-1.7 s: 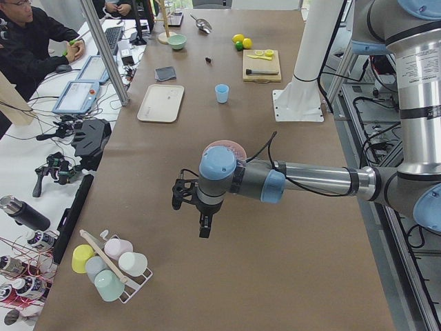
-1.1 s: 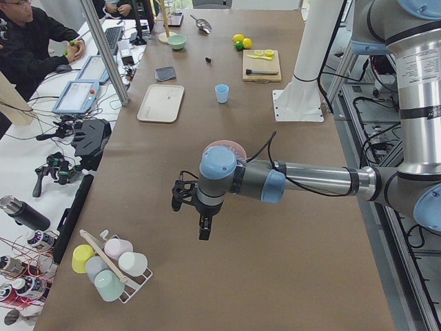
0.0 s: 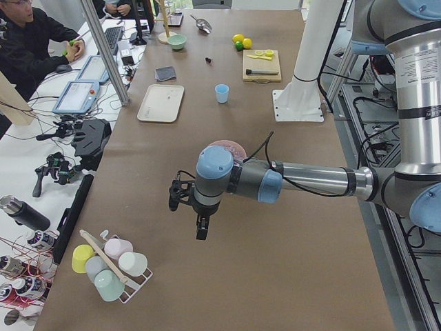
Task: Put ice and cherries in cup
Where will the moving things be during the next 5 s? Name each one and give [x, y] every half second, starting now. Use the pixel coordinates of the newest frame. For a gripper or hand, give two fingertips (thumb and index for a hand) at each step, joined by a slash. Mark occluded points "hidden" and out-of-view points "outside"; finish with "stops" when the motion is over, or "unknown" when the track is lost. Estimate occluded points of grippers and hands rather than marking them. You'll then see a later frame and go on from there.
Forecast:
robot's left gripper: [200, 236]/[202, 211] [198, 234]/[201, 210] [199, 235]/[202, 210] [197, 230]/[200, 206] [183, 199]/[192, 177] [184, 176]/[195, 158] [196, 161]/[206, 144] [206, 155]/[214, 140] [208, 152]/[215, 140] [206, 155]/[212, 144] [205, 157]/[211, 146]

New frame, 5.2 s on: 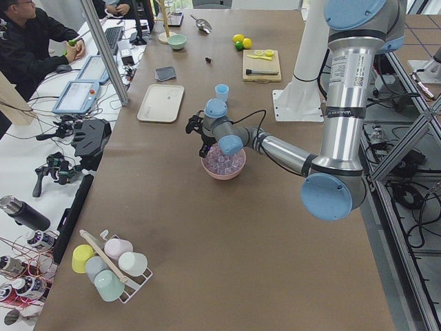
green-handled reacher tool: [88, 31] [88, 31] [88, 31] [88, 31] [88, 31] [88, 26] [87, 23] [87, 22] [87, 24] [87, 26] [87, 29]
hand in image on the right: [77, 42]/[75, 47] [77, 42]/[75, 47] [77, 42]/[75, 47] [77, 42]/[75, 47] [77, 42]/[75, 47] [80, 36]/[81, 41] [82, 29]/[85, 34] [83, 19]/[85, 24] [81, 23]/[84, 28] [79, 34]/[82, 40] [78, 44]/[80, 51]
robot's left gripper: [204, 157]/[210, 146] [205, 157]/[210, 147] [205, 155]/[211, 146] [207, 156]/[213, 144] [208, 156]/[216, 144] stops

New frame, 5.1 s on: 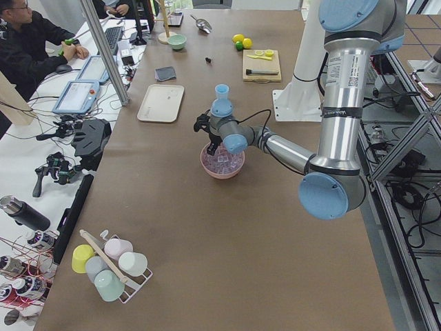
hand in image on the left: [63, 43]/[74, 46] [65, 44]/[76, 47] [67, 44]/[77, 48] [69, 44]/[78, 49] [69, 44]/[78, 49] stops
robot's left gripper: [212, 155]/[218, 145] [213, 153]/[217, 148] [215, 151]/[215, 151] [212, 155]/[218, 146] [211, 158]/[219, 144] [211, 160]/[220, 146] [211, 160]/[220, 146] [211, 160]/[220, 146] [212, 161]/[220, 148] [214, 160]/[219, 151] [216, 156]/[217, 154]

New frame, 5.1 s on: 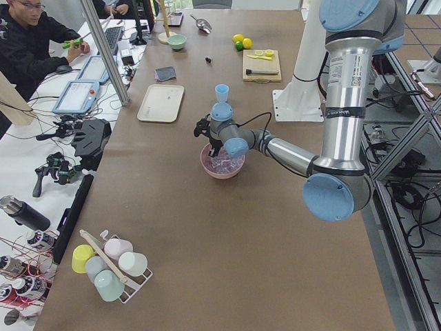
hand in image on the left: [72, 43]/[81, 49] [73, 43]/[81, 49] [73, 43]/[81, 49] [73, 43]/[81, 48] [74, 43]/[82, 48] [76, 43]/[82, 48] [67, 48]/[71, 52] [61, 55]/[65, 58] [65, 62]/[69, 62] [68, 68]/[72, 65] [68, 68]/[73, 65]
robot's left gripper: [216, 156]/[216, 154] [216, 154]/[218, 152] [212, 158]/[219, 144] [212, 161]/[217, 149] [212, 163]/[216, 152] [215, 167]/[218, 156] [218, 168]/[220, 158] stops

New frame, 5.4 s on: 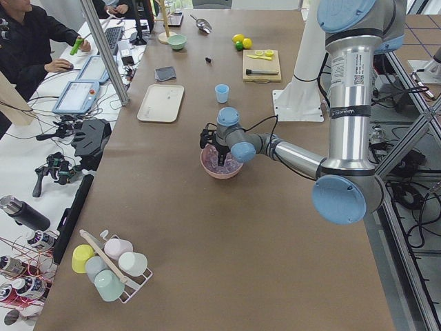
clear ice cube: [220, 165] [220, 160] [220, 155] [212, 133] [215, 116] [221, 101] [226, 87] [225, 88] [224, 88] [224, 89] hidden
hand in image on the left: [68, 68]/[73, 66] [68, 68]/[73, 66] [68, 68]/[73, 66] [66, 68]/[72, 65] [69, 60]/[75, 59] [73, 51]/[78, 52] [76, 42]/[81, 46] stops
robot's left gripper: [221, 166]/[222, 157] [220, 164]/[222, 157] [221, 158]/[223, 150] [214, 138]/[216, 130] [213, 101]/[215, 93] [225, 87]/[226, 81] [226, 87]/[227, 81] [224, 91]/[225, 85] [224, 91]/[225, 81] [222, 84]/[224, 71] [213, 96]/[216, 82]

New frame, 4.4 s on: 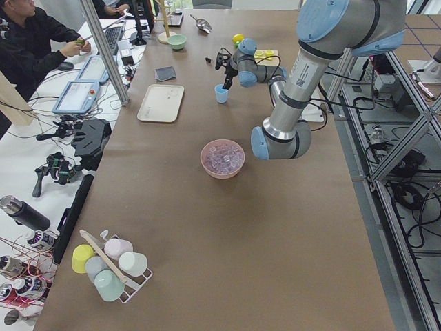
robot's left gripper: [223, 86]/[225, 73] [214, 90]/[217, 76] [218, 116]/[221, 101] [227, 140]/[229, 124] [230, 151]/[232, 135] [229, 157]/[232, 143] [233, 156]/[236, 144] [234, 155]/[236, 144] [236, 159]/[238, 149] stops

